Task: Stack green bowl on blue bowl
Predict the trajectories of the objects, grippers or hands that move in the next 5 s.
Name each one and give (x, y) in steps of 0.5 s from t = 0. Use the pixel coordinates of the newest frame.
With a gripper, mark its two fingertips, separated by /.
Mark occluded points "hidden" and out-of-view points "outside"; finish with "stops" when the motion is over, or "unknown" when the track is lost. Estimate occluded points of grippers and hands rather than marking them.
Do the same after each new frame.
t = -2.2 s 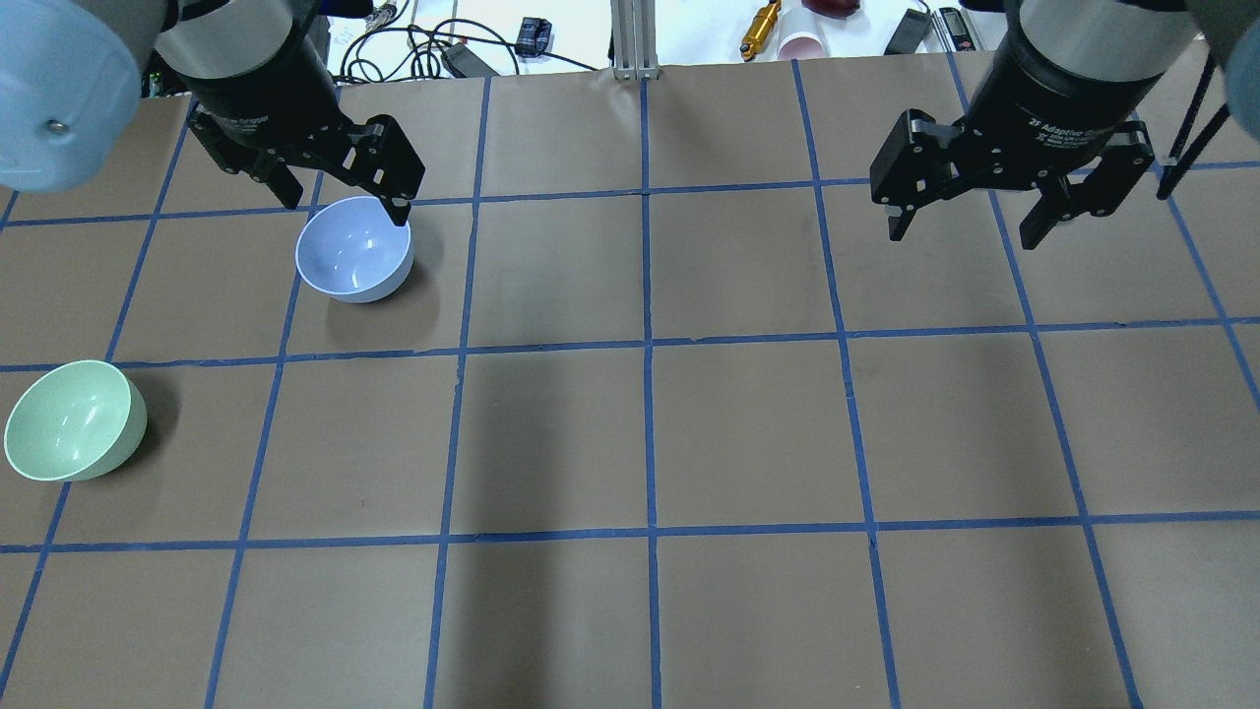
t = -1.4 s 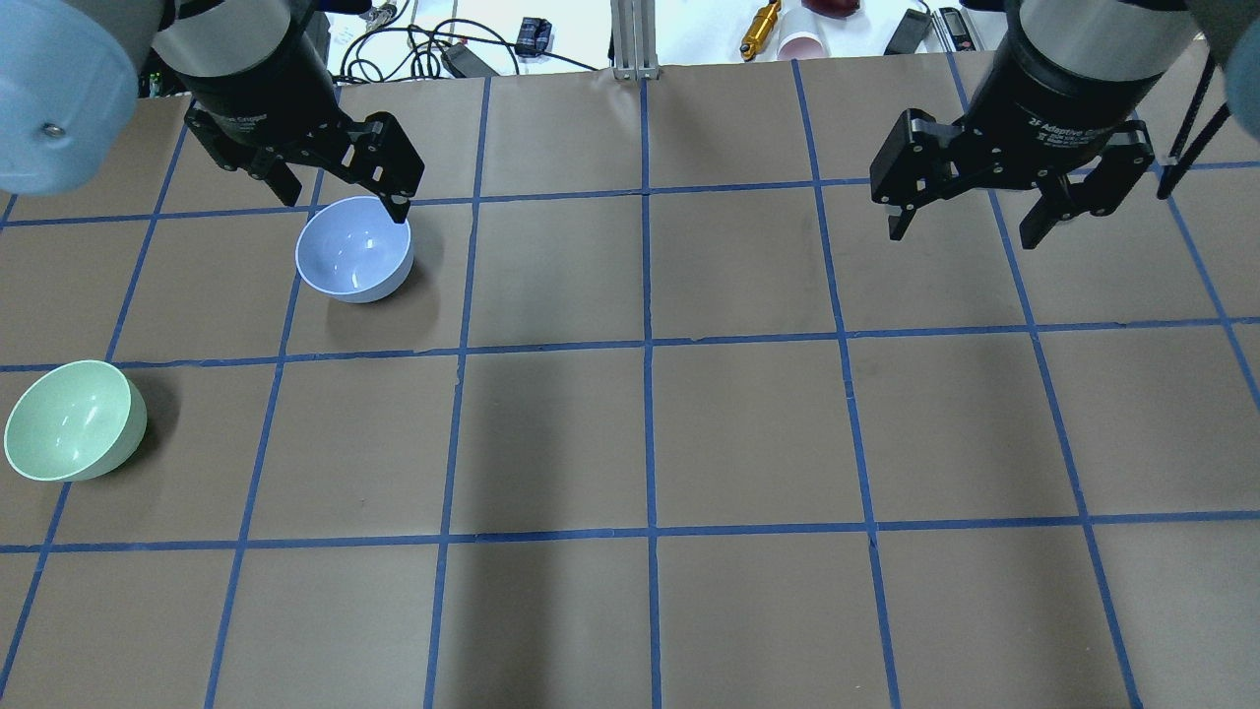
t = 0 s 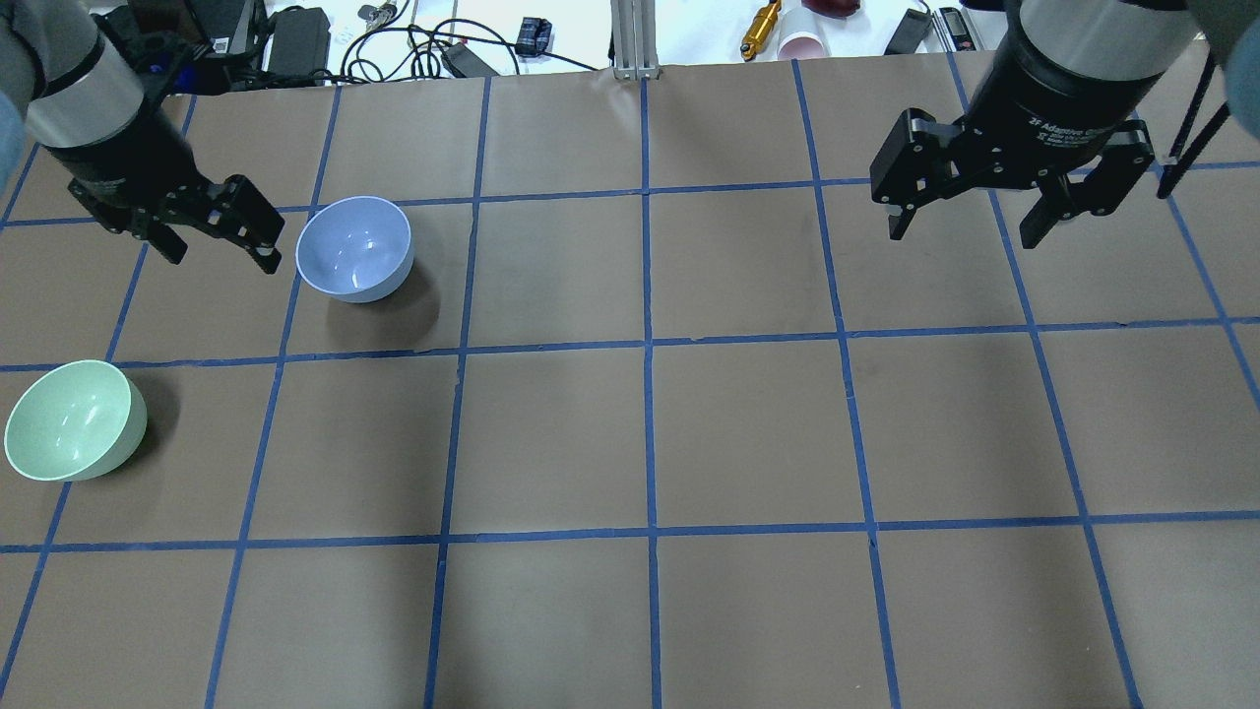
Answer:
robot's left gripper: (186, 257)/(274, 266) (121, 309)/(194, 317) (84, 366)/(151, 371) (35, 378)/(102, 386) outside/(59, 402) outside/(52, 422) (21, 425)/(76, 427) (37, 430)/(81, 432) (60, 433)/(73, 434) stops

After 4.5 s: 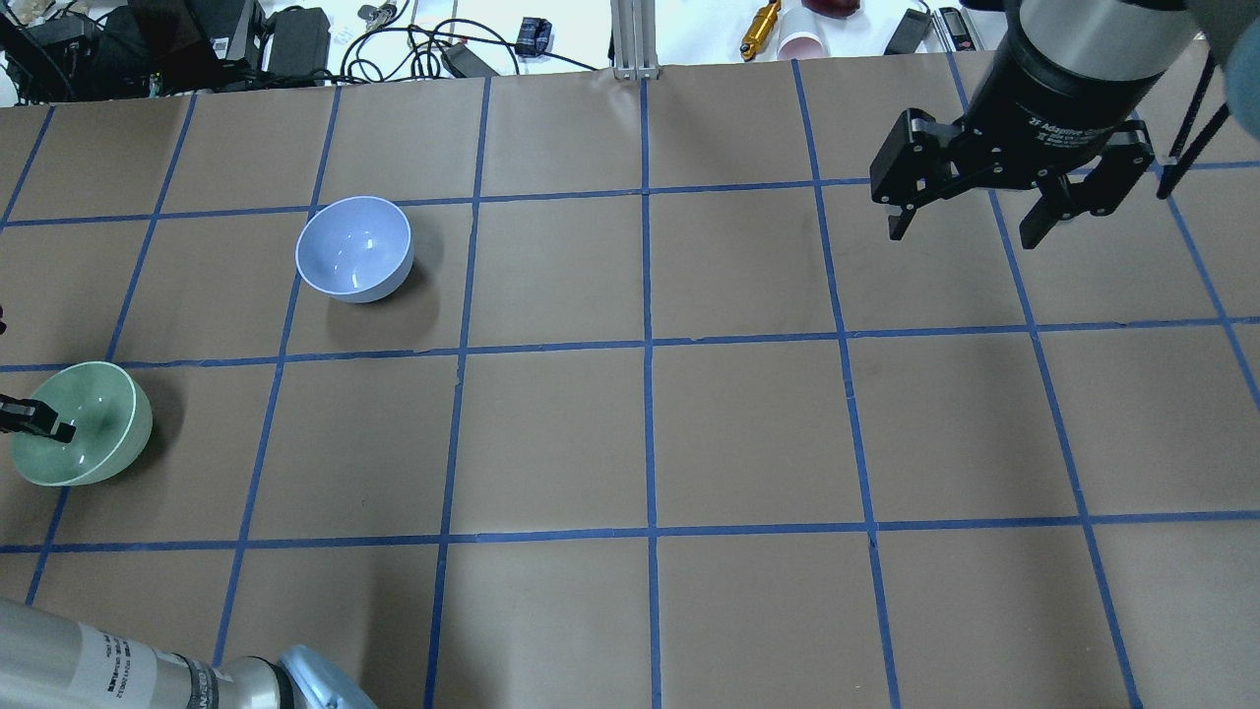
green bowl: (81, 423) (73, 416) (64, 405) (73, 340) (147, 274) (217, 238) (287, 206) (315, 210) (321, 213) (336, 229) (344, 238)
robot's left gripper: (63, 434)/(70, 435) (62, 434)/(68, 434) (36, 415)/(41, 415) (46, 352)/(51, 351) (116, 293)/(121, 292) (201, 244)/(206, 242) (253, 232)/(258, 230) (280, 236)/(285, 234) (287, 237)/(292, 236) (290, 242)/(297, 240) (263, 231)/(317, 213)

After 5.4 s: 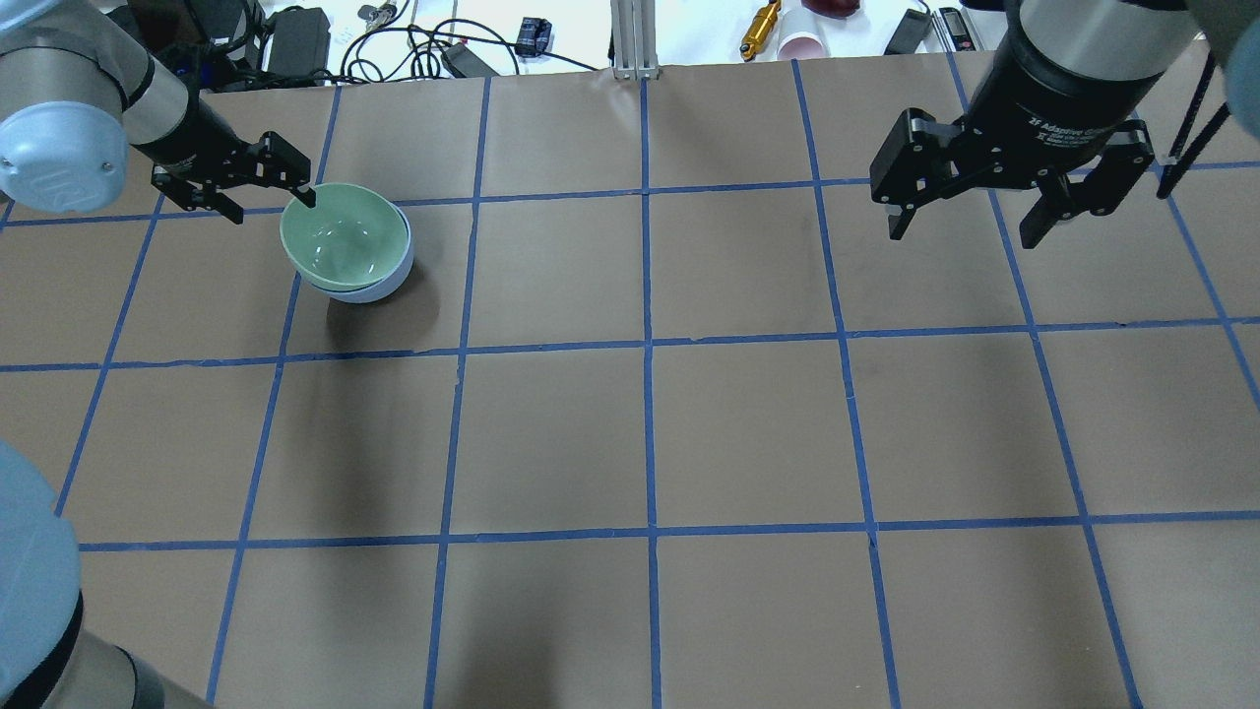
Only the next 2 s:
robot's left gripper: (244, 216)/(311, 200) (235, 195)/(318, 196) (235, 188)/(328, 195) (270, 202)/(368, 214) (275, 214)/(373, 224)

